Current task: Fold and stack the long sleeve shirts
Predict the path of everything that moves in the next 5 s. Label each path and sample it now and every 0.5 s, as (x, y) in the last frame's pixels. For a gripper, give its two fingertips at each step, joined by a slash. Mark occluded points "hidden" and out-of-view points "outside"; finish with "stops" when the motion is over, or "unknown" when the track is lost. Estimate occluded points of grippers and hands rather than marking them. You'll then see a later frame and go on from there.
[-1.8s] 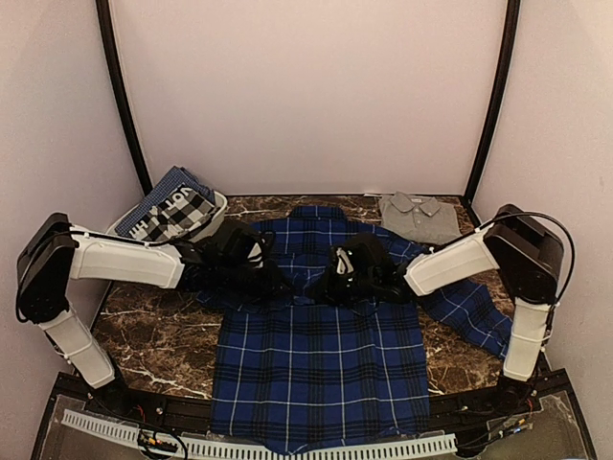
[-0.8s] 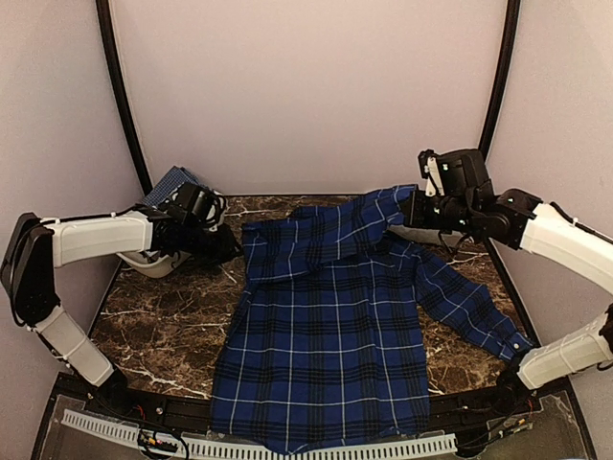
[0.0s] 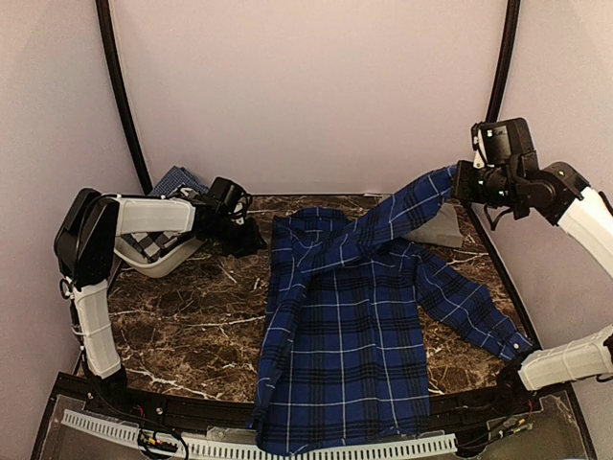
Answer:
blue plaid long sleeve shirt: (358, 318) (356, 324) (354, 327) (350, 319) (329, 302) stops
robot's left gripper: (257, 251)/(266, 246) (260, 261)/(269, 256) (288, 244)/(297, 240) (295, 235)/(302, 230) (283, 220)/(292, 213) (277, 192)/(286, 186) (305, 231)/(310, 228) (322, 234)/(327, 230) (313, 232)/(321, 226) (265, 213)/(277, 206) (240, 233)/(253, 226)
robot's right gripper: (456, 181)/(457, 181) (436, 203)/(436, 203) (411, 241)/(412, 241) (400, 228)/(400, 228) (385, 211)/(385, 211) (329, 244)/(329, 244) (338, 230)/(339, 230) (337, 227)/(338, 227) (303, 281)/(303, 281) (270, 306)/(270, 306) (252, 330)/(252, 330)

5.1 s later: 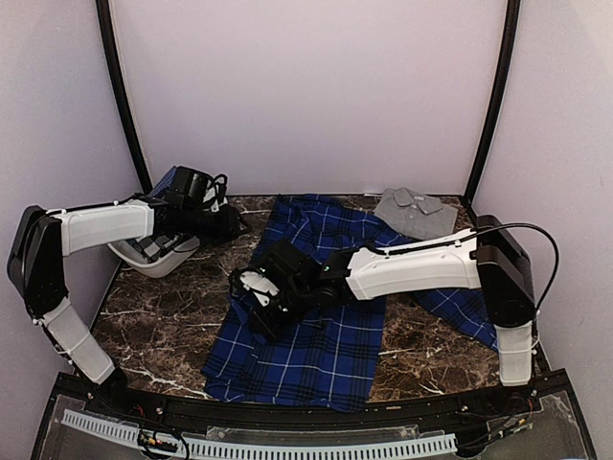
blue plaid long sleeve shirt: (325, 303) (324, 304) (324, 304) (321, 304) (317, 304) (314, 304) (314, 304) (314, 304) (307, 305) (302, 306) (301, 306)
robot's left gripper: (238, 236)/(251, 229) (225, 267)/(239, 261) (224, 287)/(237, 282) (224, 312)/(240, 309) (223, 337)/(237, 334) (212, 348)/(228, 345) (244, 308)/(261, 305) (276, 327)/(291, 326) (259, 342)/(273, 342) (250, 341)/(265, 342) (274, 308)/(289, 308)
robot's right gripper: (250, 331)/(251, 331) (238, 338)/(250, 328) (285, 262)/(294, 261) (291, 264)/(298, 263) (278, 262)/(285, 261) (256, 272)/(266, 269) (305, 211)/(320, 210) (367, 241)/(379, 243) (378, 256)/(390, 258) (392, 244)/(407, 247) (459, 265)/(482, 273)

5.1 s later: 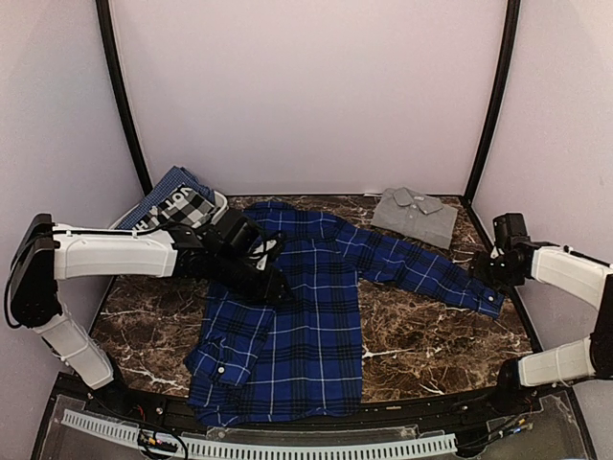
blue plaid long sleeve shirt: (301, 306) (301, 306) (301, 306) (292, 306) (284, 312) stops
robot's left gripper: (280, 301)/(294, 301) (287, 294)/(301, 293) (286, 288)/(299, 287) (278, 271)/(291, 268) (262, 278)/(274, 271) (263, 291)/(278, 279) (261, 300)/(276, 288) (270, 286)/(271, 286) (260, 242)/(261, 242) (256, 242)/(257, 242) (266, 252)/(267, 252)
robot's right gripper: (470, 271)/(493, 282) (482, 289)/(503, 303) (489, 286)/(490, 286) (422, 219)/(422, 219) (307, 263)/(307, 263) (286, 277)/(304, 277) (296, 278)/(311, 277) (325, 274)/(342, 274) (366, 266)/(386, 269) (362, 263)/(376, 266) (373, 248)/(373, 248)

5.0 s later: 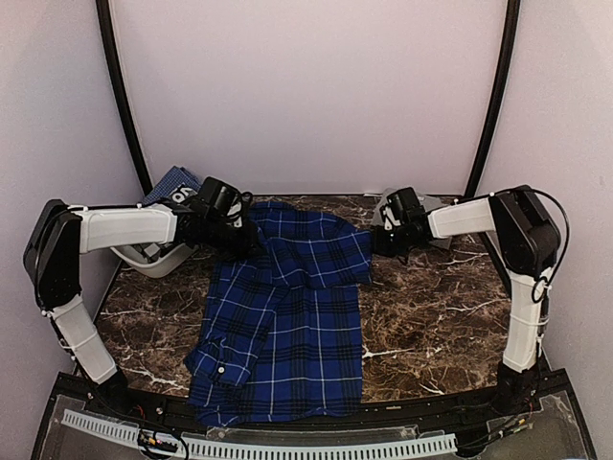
blue plaid long sleeve shirt: (283, 312) (283, 312) (283, 312) (305, 306) (305, 302) (305, 301) (304, 299) (302, 291) (294, 286) (276, 291) (276, 293)
robot's left gripper: (265, 252)/(266, 252) (273, 249)/(274, 249) (275, 249)/(275, 248) (287, 232)/(288, 231) (285, 199)/(286, 198) (288, 192)/(289, 192) (289, 186)/(290, 186) (286, 154)/(287, 153) (234, 141)/(235, 141) (179, 155)/(180, 154) (173, 144)/(174, 143)
robot's right gripper: (372, 250)/(372, 250) (368, 246)/(379, 249) (368, 255)/(368, 256) (375, 236)/(382, 238) (371, 272)/(383, 273) (382, 344)/(394, 343) (380, 375)/(391, 374) (390, 372)/(391, 372) (362, 360)/(362, 360) (339, 373)/(340, 372) (319, 374)/(321, 373)

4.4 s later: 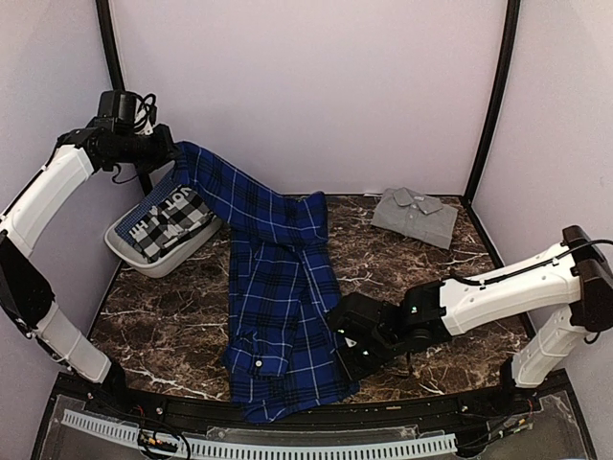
blue plaid long sleeve shirt: (276, 291) (276, 293) (277, 294) (277, 295) (277, 295) (278, 296) (279, 296) (279, 296) (279, 297) (283, 304) (286, 311)
robot's left gripper: (181, 153)/(182, 152) (173, 148)/(175, 147) (173, 136)/(174, 136) (175, 141)/(176, 140) (176, 143)/(177, 142) (177, 146)/(178, 145) (178, 148)/(179, 147) (179, 147)/(180, 146) (179, 147)/(180, 147) (194, 155)/(195, 155) (241, 226)/(242, 226)
robot's right gripper: (341, 372)/(342, 371) (319, 373)/(321, 372) (319, 374)/(328, 368) (327, 383)/(342, 372) (333, 354)/(333, 354) (321, 362)/(322, 362) (318, 369)/(337, 356) (334, 377)/(348, 368) (317, 385)/(333, 374) (328, 306)/(348, 301) (329, 281)/(347, 278)

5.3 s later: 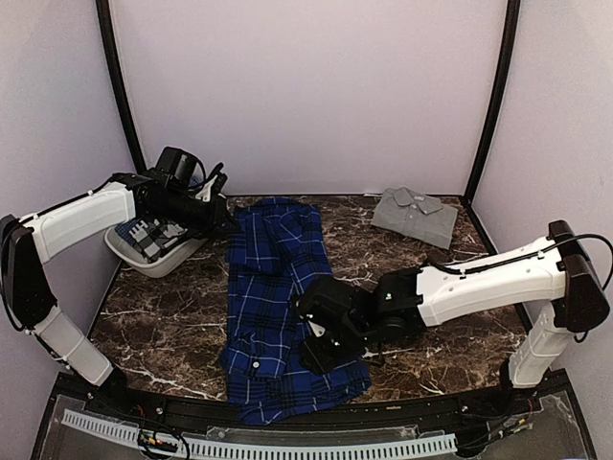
robot's left gripper: (240, 230)/(240, 230) (240, 230)/(240, 230) (240, 230)/(240, 230) (240, 228)/(241, 228) (240, 229)/(241, 229) (241, 227)/(242, 227) (242, 226)/(242, 225) (242, 226)/(242, 226) (242, 226)/(242, 226) (254, 234)/(255, 234) (295, 296)/(296, 297)
robot's right gripper: (302, 361)/(319, 351) (303, 400)/(319, 387) (312, 395)/(320, 388) (312, 388)/(312, 388) (301, 391)/(310, 384) (311, 396)/(322, 387) (317, 392)/(320, 390) (315, 386)/(315, 386) (304, 392)/(304, 392) (296, 377)/(313, 366) (343, 280)/(365, 278)

